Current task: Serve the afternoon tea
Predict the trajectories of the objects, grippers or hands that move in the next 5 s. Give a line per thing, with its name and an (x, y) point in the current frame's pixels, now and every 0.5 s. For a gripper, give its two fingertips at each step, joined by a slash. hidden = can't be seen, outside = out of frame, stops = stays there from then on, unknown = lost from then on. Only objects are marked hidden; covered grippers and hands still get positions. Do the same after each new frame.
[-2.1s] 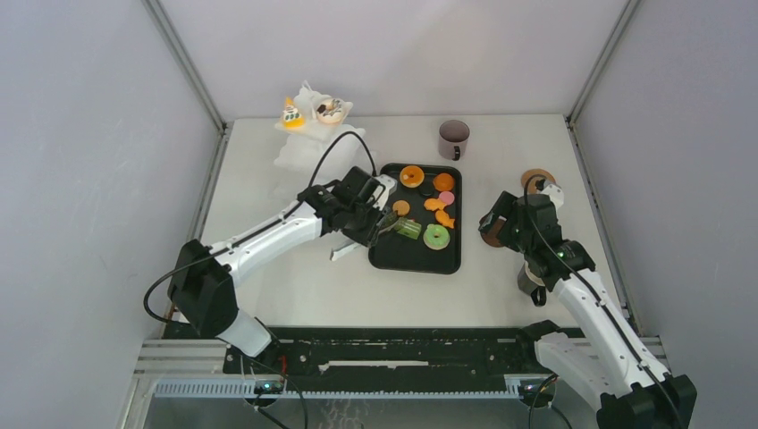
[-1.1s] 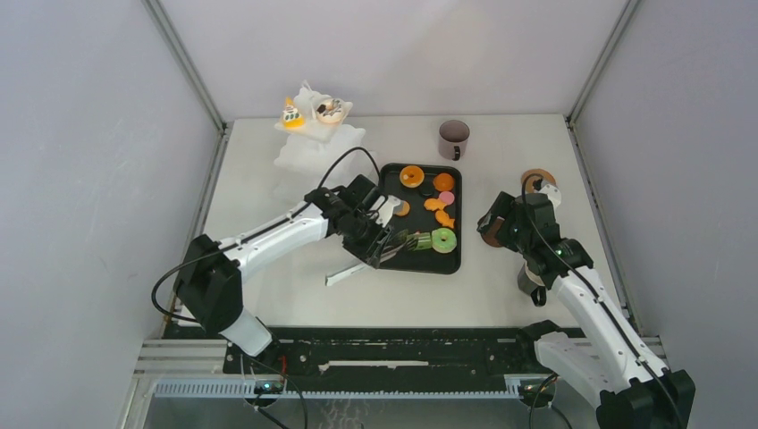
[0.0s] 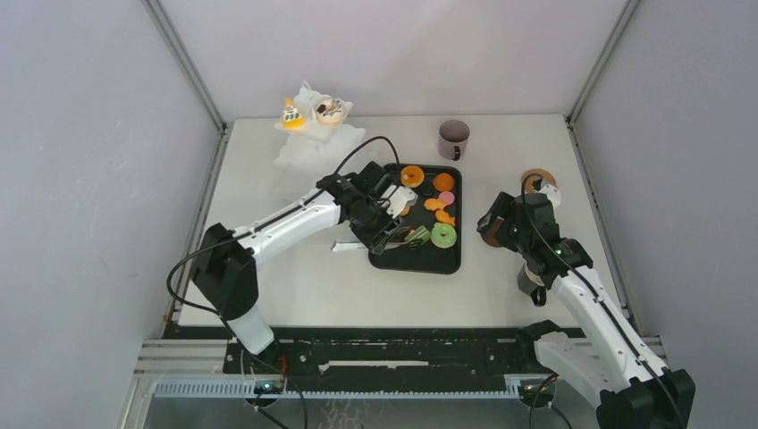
metal tongs with white handle: (374, 243) (373, 237) (338, 190) (290, 170) (274, 191) (272, 215) (272, 196) (276, 186) (277, 180) (281, 175) (286, 172)
green layered cake slice: (417, 237) (415, 233) (379, 157) (322, 126) (308, 144) (298, 177) (291, 163) (294, 153) (295, 146) (298, 144) (302, 143)
robot's left gripper: (372, 241)/(382, 252) (374, 238)/(381, 245) (345, 195)/(355, 201) (288, 172)/(300, 175) (270, 193)/(282, 195) (268, 219)/(280, 220) (269, 200)/(280, 199) (274, 187)/(285, 187) (273, 181)/(284, 181) (280, 179)/(291, 178) (285, 167)/(295, 167)

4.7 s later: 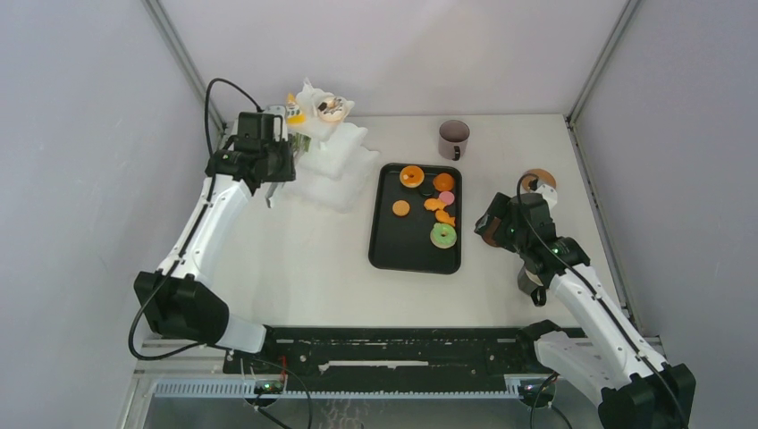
metal tongs with white handle: (283, 173) (288, 171) (289, 169) (284, 171) (289, 194) (338, 227) (389, 234) (403, 233) (407, 237) (407, 240) (401, 236)
robot's left gripper: (282, 172)/(293, 172) (288, 170)/(298, 170) (286, 166)/(304, 166) (281, 169)/(297, 169) (278, 200)/(288, 200) (350, 230)/(357, 232) (388, 237)/(397, 238) (398, 236)/(410, 238) (402, 242)/(414, 245) stops

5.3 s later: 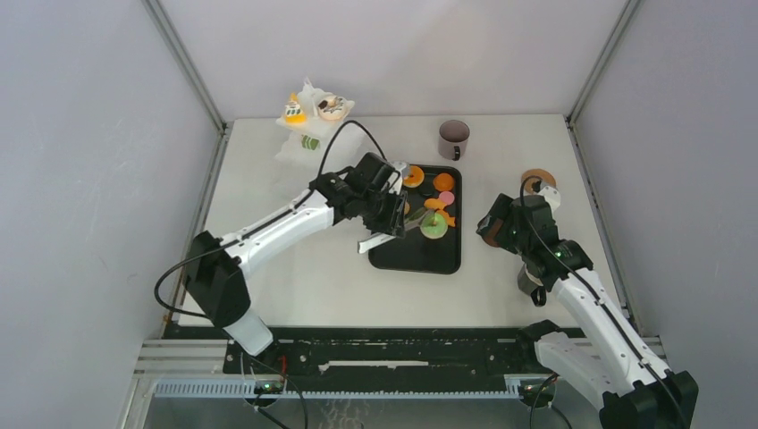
metal tongs with white handle: (397, 231) (369, 190) (350, 177) (333, 165) (335, 164) (336, 162) (333, 166) (328, 180) (365, 215) (401, 229) (408, 222)
green donut: (434, 225) (392, 165) (367, 149) (344, 134) stops
robot's left gripper: (395, 233)/(404, 235) (364, 189)/(374, 188) (342, 172)/(352, 169) (332, 165)/(341, 161) (335, 163)/(344, 159) (333, 165)/(347, 159) (331, 166)/(345, 160) (324, 182)/(336, 177) (357, 220)/(370, 220) (395, 227)/(407, 231) (395, 223)/(407, 229)

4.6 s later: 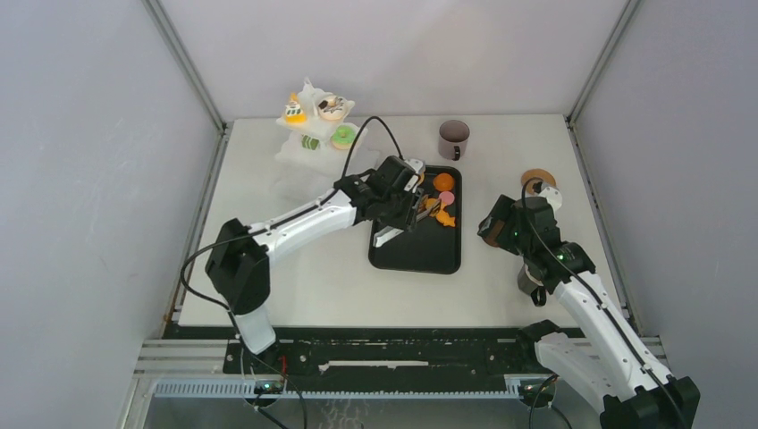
metal tongs with white handle: (407, 224) (408, 221) (408, 219) (409, 216) (410, 215) (412, 215) (414, 216) (412, 216) (403, 213) (367, 205) (329, 197)
orange fish-shaped pastry: (434, 204) (434, 204) (435, 204) (437, 205) (438, 206) (439, 206) (439, 206) (437, 208) (430, 205) (396, 185) (350, 169)
robot's left gripper: (402, 222)/(414, 226) (395, 222)/(407, 229) (397, 217)/(409, 224) (401, 212)/(413, 220) (404, 214)/(415, 222) (410, 209)/(421, 218) (410, 212)/(421, 220) (408, 213)/(418, 220) (398, 212)/(406, 219) (370, 201)/(381, 207) (319, 197)/(331, 199)

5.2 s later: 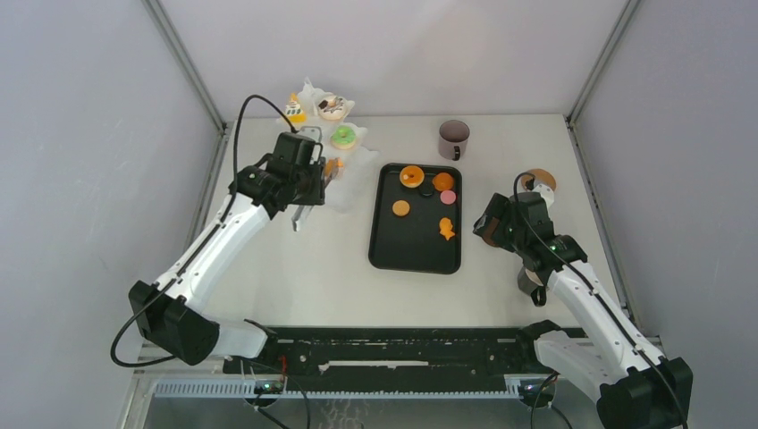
metal tongs with white handle: (315, 194) (309, 187) (308, 186) (309, 192) (364, 207) (380, 195) (387, 191) (388, 189) (385, 187) (369, 195) (341, 214)
round orange tart: (411, 177) (411, 177) (411, 177) (411, 177) (411, 177) (411, 177) (412, 177) (411, 174) (410, 168) (395, 174) (366, 191)
robot's left gripper: (310, 194)/(322, 195) (305, 188)/(317, 188) (303, 187)/(319, 186) (310, 191)/(321, 192) (363, 208)/(371, 210) (379, 196)/(391, 194) (382, 190)/(396, 187) (388, 197)/(399, 195) (390, 195)/(398, 193) (369, 187)/(378, 187) (341, 221)/(350, 221)

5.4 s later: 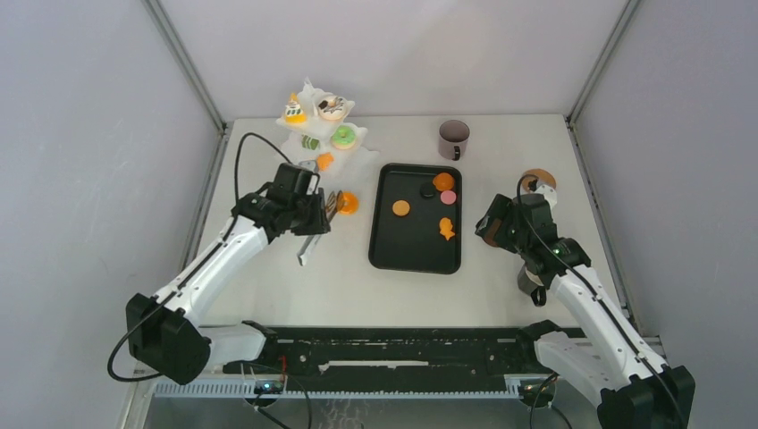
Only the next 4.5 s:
metal tongs with white handle: (321, 226) (303, 223) (290, 216) (299, 207) (306, 198) (307, 191) (308, 185) (305, 186) (301, 206) (305, 232)
round orange tart: (346, 203) (319, 193) (298, 180) (305, 176) (310, 173) hidden hidden hidden hidden hidden
robot's left gripper: (320, 229)/(329, 228) (291, 233)/(299, 229) (290, 217)/(297, 211) (300, 207)/(306, 202) (307, 198)/(312, 193) (308, 185)/(313, 180) (310, 187)/(316, 179) (307, 186)/(314, 178) (303, 205)/(309, 200) (307, 230)/(313, 228)

